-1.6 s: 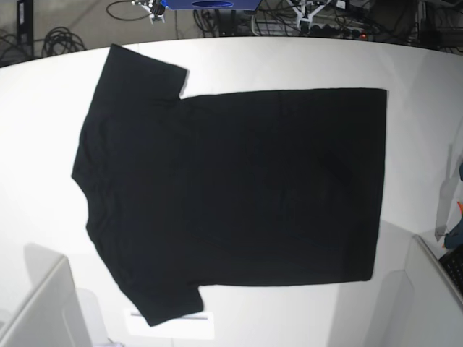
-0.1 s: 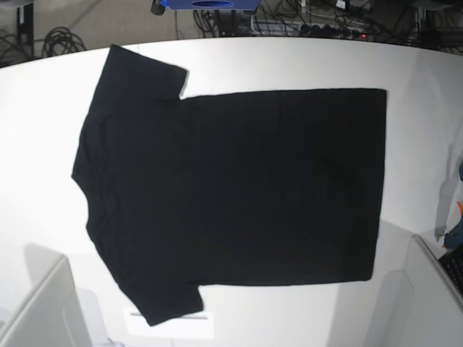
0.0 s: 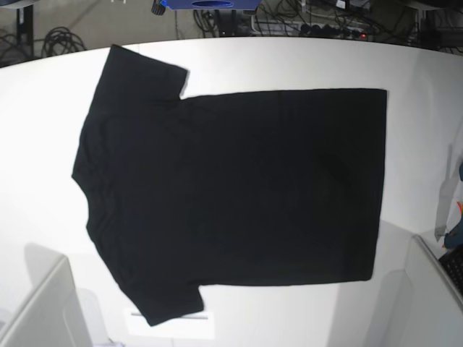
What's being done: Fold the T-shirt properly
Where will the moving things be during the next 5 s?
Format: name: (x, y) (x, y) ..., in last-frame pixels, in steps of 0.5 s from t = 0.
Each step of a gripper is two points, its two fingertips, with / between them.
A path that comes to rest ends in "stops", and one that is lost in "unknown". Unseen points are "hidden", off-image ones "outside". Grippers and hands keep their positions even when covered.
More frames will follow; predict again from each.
black T-shirt: (221, 187) (221, 187) (221, 187) (221, 187) (221, 187) (221, 187) (225, 178) (231, 188) (236, 209) stops
robot's left gripper: outside (387, 8)/(387, 8) (420, 61)/(395, 63) (419, 87)/(397, 92) (416, 92)/(394, 99) (384, 105)/(365, 112) (369, 96)/(369, 97) (400, 123)/(399, 123) (407, 159)/(407, 159) (383, 178)/(382, 178) (415, 166)/(395, 182)
robot's right gripper: outside (69, 39)/(69, 39) (81, 103)/(59, 90) (105, 101)/(86, 93) (103, 98)/(102, 97) (104, 99)/(103, 98) (99, 90)/(98, 90) (84, 131)/(83, 131) (101, 181)/(100, 181) (114, 198)/(113, 197) (95, 198)/(78, 189)

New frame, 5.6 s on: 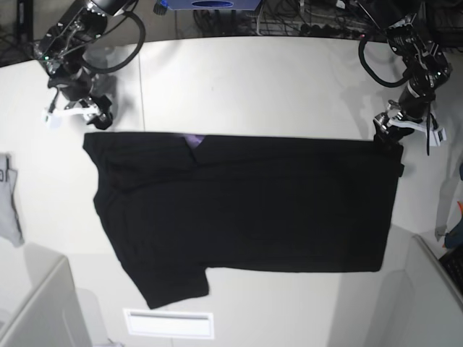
black T-shirt: (236, 210) (236, 210) (236, 210) (236, 210) (236, 210) (245, 167) (252, 131) (252, 127) stops
robot's left gripper: (400, 133)/(379, 148) (400, 144)/(385, 159) (401, 154)/(388, 170) (394, 160)/(386, 172) (388, 158)/(388, 159) (398, 105)/(396, 105) (410, 81)/(409, 82) (408, 68)/(407, 69) (439, 51)/(417, 73) (430, 105)/(430, 105) (431, 109)/(431, 109)
robot's right gripper: (99, 129)/(90, 116) (98, 135)/(89, 122) (95, 142)/(87, 128) (95, 143)/(88, 129) (91, 143)/(91, 142) (91, 114)/(91, 112) (94, 74)/(93, 73) (91, 73)/(90, 72) (85, 73)/(81, 63) (101, 171)/(93, 163) (130, 214)/(119, 208)

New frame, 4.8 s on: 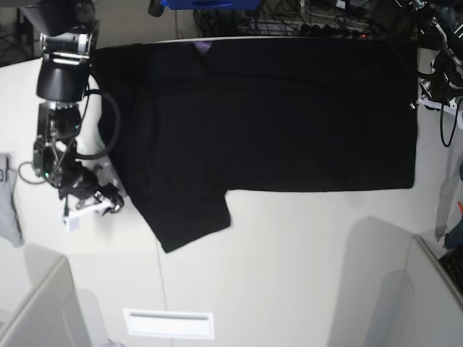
robot's left gripper: (427, 107)/(426, 107) (433, 110)/(433, 110) (441, 118)/(436, 121) (454, 134)/(438, 147) (454, 133)/(437, 145) (437, 167)/(418, 175) (427, 182)/(408, 189) (436, 186)/(417, 195) (422, 192)/(402, 200) (415, 193)/(399, 200) (404, 200)/(402, 200)
robot's right gripper: (116, 212)/(106, 204) (139, 219)/(127, 215) (138, 221)/(137, 220) (144, 229)/(129, 221) (156, 223)/(139, 218) (148, 217)/(147, 217) (149, 217)/(148, 217) (149, 217)/(148, 217) (149, 217)/(148, 217) (149, 217)/(148, 217) (144, 220)/(144, 219)

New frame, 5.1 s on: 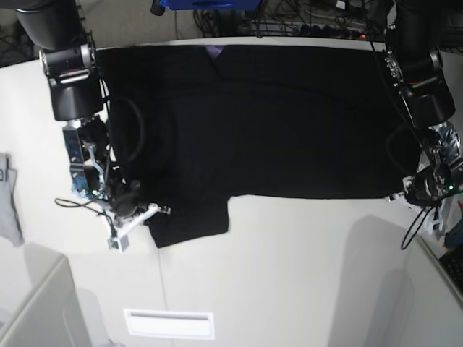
black T-shirt: (252, 129) (255, 113) (257, 98) (264, 90) (267, 89) (269, 89) (271, 88) (263, 107) (250, 136) (247, 142) (247, 142)
robot's left gripper: (404, 199)/(403, 199) (417, 167)/(416, 167) (430, 126)/(429, 126) (436, 109)/(434, 108) (437, 98)/(436, 97) (450, 107)/(428, 96) (436, 72)/(436, 72) (401, 91)/(401, 91) (397, 117)/(397, 117) (444, 128)/(444, 128) (445, 123)/(411, 124)
robot's right gripper: (147, 226)/(147, 225) (120, 210)/(119, 209) (115, 155)/(115, 155) (136, 119)/(136, 119) (142, 104)/(141, 103) (138, 106)/(127, 99) (167, 117)/(167, 117) (147, 134)/(147, 134) (129, 160)/(129, 160) (128, 172)/(128, 172) (134, 173)/(134, 173)

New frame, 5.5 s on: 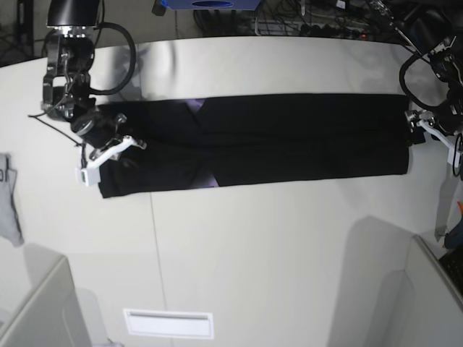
black T-shirt: (247, 142) (247, 142) (282, 139) (259, 142) (244, 142) (241, 141) stops
robot's left gripper: (431, 140)/(400, 143) (397, 138)/(387, 138) (427, 138)/(425, 138) (361, 150)/(358, 149) (292, 155)/(289, 155) (287, 142)/(285, 141) (282, 148)/(279, 147) (273, 149)/(258, 143) (259, 161)/(239, 156) (423, 141)/(423, 141) (380, 126)/(380, 126)
robot's right gripper: (135, 169)/(135, 169) (135, 167)/(135, 167) (135, 167)/(135, 167) (141, 168)/(141, 168) (139, 168)/(139, 168) (139, 169)/(139, 169) (139, 169)/(139, 169) (139, 169)/(139, 169) (139, 169)/(139, 169) (130, 174)/(114, 162) (154, 157)/(136, 148)

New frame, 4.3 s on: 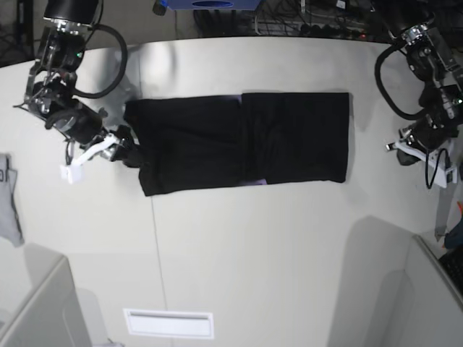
black T-shirt: (239, 141) (239, 141) (239, 141) (228, 148) (231, 154) (244, 154) (251, 153) (253, 152) stops
robot's left gripper: (399, 163)/(399, 163) (395, 121)/(395, 121) (348, 137)/(348, 137) (306, 148)/(306, 148) (280, 151)/(280, 151) (281, 150)/(281, 150) (288, 148)/(288, 148) (333, 129)/(332, 129) (396, 106)/(396, 106) (406, 103)/(406, 103) (407, 94)/(407, 94)
robot's right gripper: (134, 169)/(120, 162) (143, 164)/(125, 153) (173, 153)/(154, 146) (156, 168)/(153, 168) (206, 176)/(204, 175) (243, 171)/(240, 171) (270, 161)/(268, 161) (268, 161)/(265, 161) (281, 160)/(262, 161) (313, 156)/(297, 159) (282, 192)/(265, 195)

